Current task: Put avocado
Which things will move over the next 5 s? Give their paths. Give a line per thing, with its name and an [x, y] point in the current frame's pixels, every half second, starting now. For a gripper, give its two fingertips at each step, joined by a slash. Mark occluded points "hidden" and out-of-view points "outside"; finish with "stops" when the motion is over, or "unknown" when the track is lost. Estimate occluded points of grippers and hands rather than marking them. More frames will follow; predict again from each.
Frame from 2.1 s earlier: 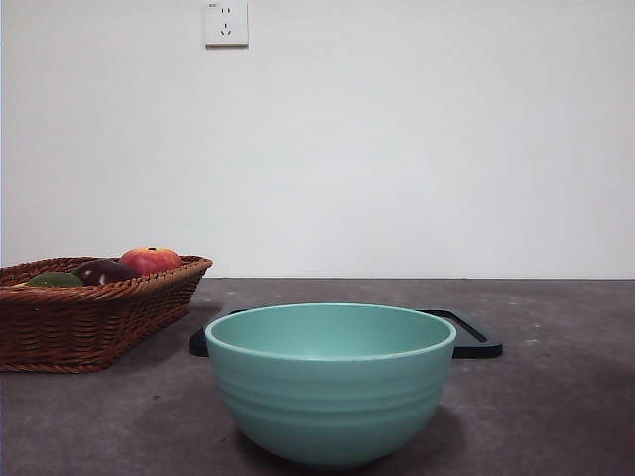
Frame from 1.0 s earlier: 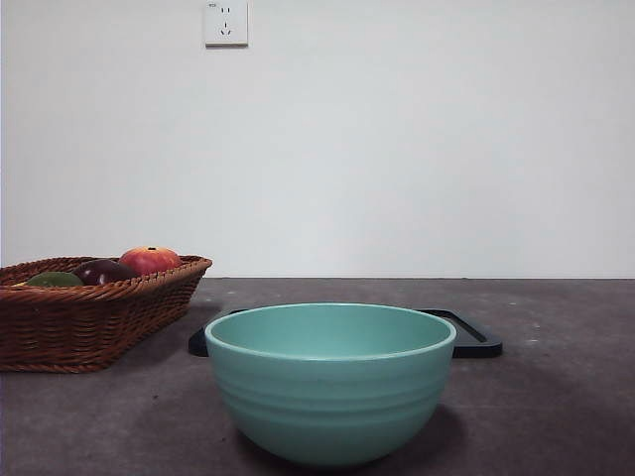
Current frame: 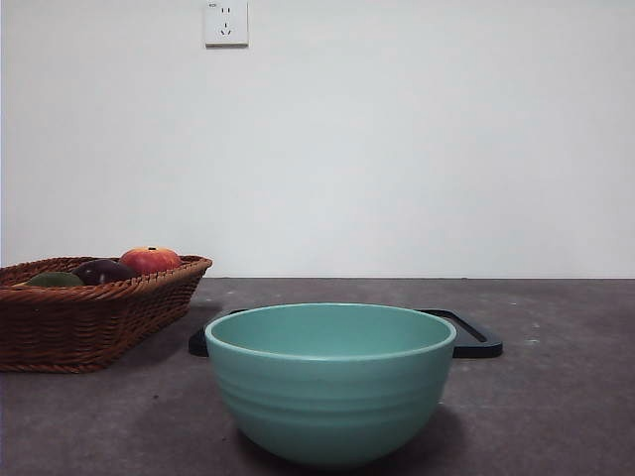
green avocado: [54, 300] [54, 300] [54, 300] [54, 300] [54, 300] [52, 295] [65, 240] [184, 140] [310, 250] [324, 366] [328, 375]
left gripper: outside outside outside [6, 115]/[67, 85] [20, 296]/[122, 273] [11, 319]/[104, 305] [41, 272]/[114, 256] [169, 185]/[245, 153] [288, 289]/[379, 269] [293, 401]/[393, 383] [291, 351]/[420, 322]
right gripper: outside [608, 18]/[633, 68] [620, 44]/[633, 95] stops

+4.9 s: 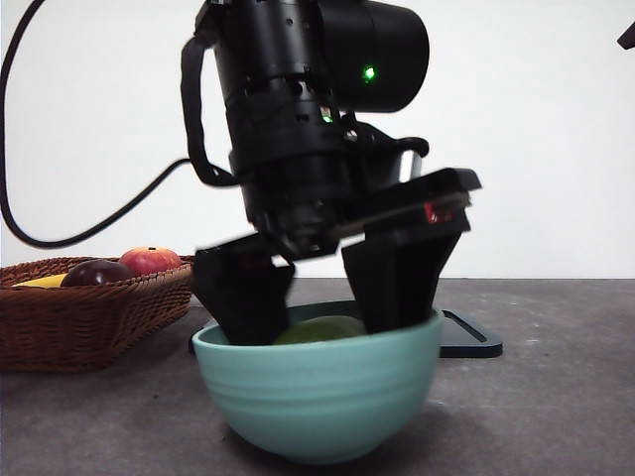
green avocado: [323, 374] [336, 378] [336, 378] [336, 378] [335, 378] [326, 376] [326, 374] [339, 286] [334, 291] [332, 297] [332, 297]
teal bowl: [319, 381] [336, 386] [336, 386] [336, 386] [336, 386] [336, 386] [337, 384] [343, 292] [335, 294] [336, 301] [336, 301]
left gripper: [282, 401]/[409, 379] [311, 245]/[444, 199] outside outside outside outside outside outside outside outside outside
right gripper: [621, 46]/[633, 97] [621, 46]/[633, 97] [622, 47]/[633, 98] [598, 59]/[616, 111] [410, 117]/[505, 169] [394, 294]/[494, 306] [398, 369]/[451, 362] [408, 273]/[419, 270] [385, 285]/[394, 284] [389, 242]/[456, 243] [482, 77]/[581, 81]

